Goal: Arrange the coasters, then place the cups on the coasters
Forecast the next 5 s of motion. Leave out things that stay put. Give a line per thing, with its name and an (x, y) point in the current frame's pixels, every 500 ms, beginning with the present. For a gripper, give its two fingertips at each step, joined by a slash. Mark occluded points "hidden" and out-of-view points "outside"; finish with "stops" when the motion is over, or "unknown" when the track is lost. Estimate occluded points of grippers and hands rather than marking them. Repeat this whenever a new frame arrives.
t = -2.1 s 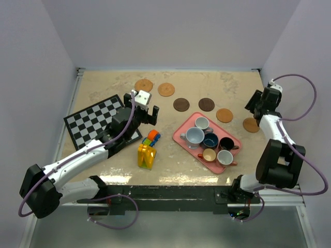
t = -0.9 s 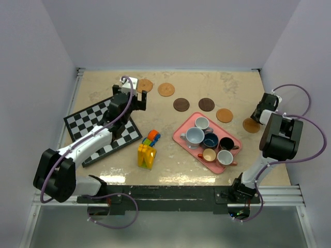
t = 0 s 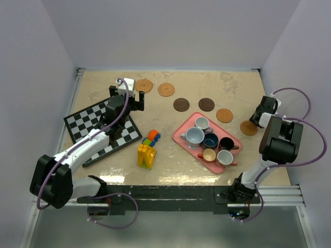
large light blue mug: (194, 137) (194, 137) (194, 137) (194, 137) (194, 137) (194, 137) (194, 137) (194, 137) (192, 134) (182, 119) (171, 112)
robot's left gripper: (124, 92)/(142, 95) (125, 92)/(143, 95) (121, 89)/(140, 91) (156, 106)/(169, 118) (178, 125)/(188, 136) (184, 121)/(195, 130) (187, 127)/(193, 132) (188, 128)/(192, 132) (190, 130)/(191, 130) (175, 110)/(175, 110) (163, 108)/(163, 108)
robot's right gripper: (255, 121)/(258, 123) (258, 108)/(269, 115) (239, 93)/(252, 97) (210, 96)/(221, 95) (212, 102)/(224, 101) (212, 103)/(224, 102) (212, 104)/(224, 103) (212, 104)/(224, 103) (212, 104)/(225, 103) (207, 105)/(217, 105) (173, 110)/(181, 109)

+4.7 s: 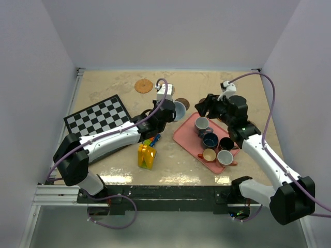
large light blue mug: (177, 111) (168, 113) (168, 115) (170, 116) (169, 117) (167, 117) (155, 96) (144, 80) (138, 76) stops
robot's left gripper: (169, 107)/(169, 107) (160, 109)/(160, 109) (151, 112)/(163, 112) (151, 108)/(166, 112) (154, 113)/(166, 117) (162, 113)/(162, 113) (149, 94)/(150, 94) (134, 77)/(135, 77) (130, 75)/(131, 75) stops
robot's right gripper: (195, 105)/(205, 105) (170, 112)/(176, 111) (171, 112)/(172, 112) (174, 110)/(175, 110) (172, 112)/(173, 111) (171, 111)/(172, 110) (176, 90)/(192, 85) (203, 72)/(222, 72) (216, 70)/(235, 75) (214, 69)/(232, 75) (214, 61)/(234, 65)

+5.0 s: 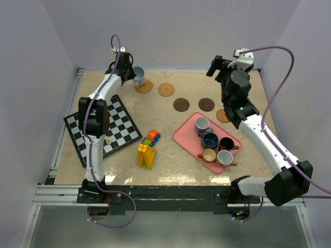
robot's left gripper: (131, 75)/(132, 75) (133, 77)/(134, 77) (134, 77)/(134, 77) (135, 78)/(136, 78) (136, 78)/(136, 78) (135, 79)/(136, 79) (135, 79)/(136, 79) (134, 79)/(137, 78) (132, 79)/(140, 75) (127, 73)/(139, 69) (118, 63)/(132, 59)
robot's right gripper: (214, 61)/(234, 65) (210, 60)/(230, 62) (207, 59)/(228, 60) (206, 59)/(226, 60) (205, 59)/(226, 60) (205, 59)/(225, 60) (205, 59)/(225, 59) (204, 59)/(224, 59) (204, 59)/(224, 59) (206, 71)/(226, 72) (202, 98)/(215, 102)

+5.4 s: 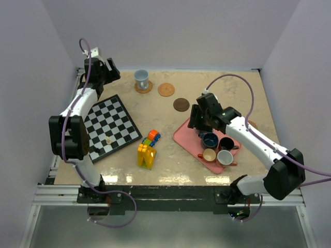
small gray mug: (203, 125) (203, 125) (203, 125) (203, 125) (203, 125) (203, 124) (203, 124) (199, 119) (191, 101) (172, 88) (172, 86)
robot's left gripper: (106, 77)/(119, 72) (107, 80)/(121, 76) (112, 84)/(125, 80) (115, 82)/(129, 79) (115, 80)/(129, 77) (116, 80)/(129, 77) (115, 81)/(129, 78) (115, 81)/(128, 78) (124, 72)/(138, 70) (153, 74)/(167, 72) (163, 84)/(176, 84)
robot's right gripper: (189, 125)/(199, 127) (200, 133)/(210, 135) (201, 133)/(209, 134) (200, 136)/(205, 136) (203, 116)/(213, 117) (205, 118)/(215, 116) (204, 118)/(211, 116) (203, 118)/(203, 118) (198, 97)/(199, 97) (180, 89)/(180, 89) (180, 85)/(180, 85)

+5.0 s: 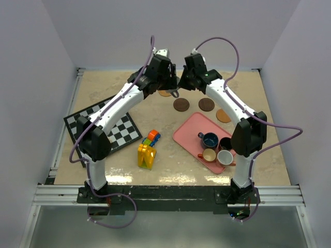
small gray mug: (172, 86) (172, 85) (170, 82) (163, 79) (165, 80) (165, 81) (165, 83) (165, 82) (168, 77) (168, 79) (168, 81)
robot's left gripper: (163, 84)/(176, 84) (165, 83)/(170, 83) (164, 80)/(164, 80) (152, 75)/(153, 75) (159, 77)/(159, 77) (160, 78)/(160, 78) (160, 80)/(160, 80) (155, 78)/(164, 79) (126, 66)/(144, 67) (111, 70)/(128, 69) (111, 70)/(128, 69)
robot's right gripper: (180, 85)/(180, 85) (179, 85)/(179, 85) (175, 81)/(178, 82) (174, 77)/(185, 79) (182, 70)/(192, 71) (169, 75)/(177, 75) (170, 78)/(174, 78) (172, 79)/(172, 79) (175, 74)/(175, 74) (175, 78)/(175, 78) (174, 78)/(174, 78)

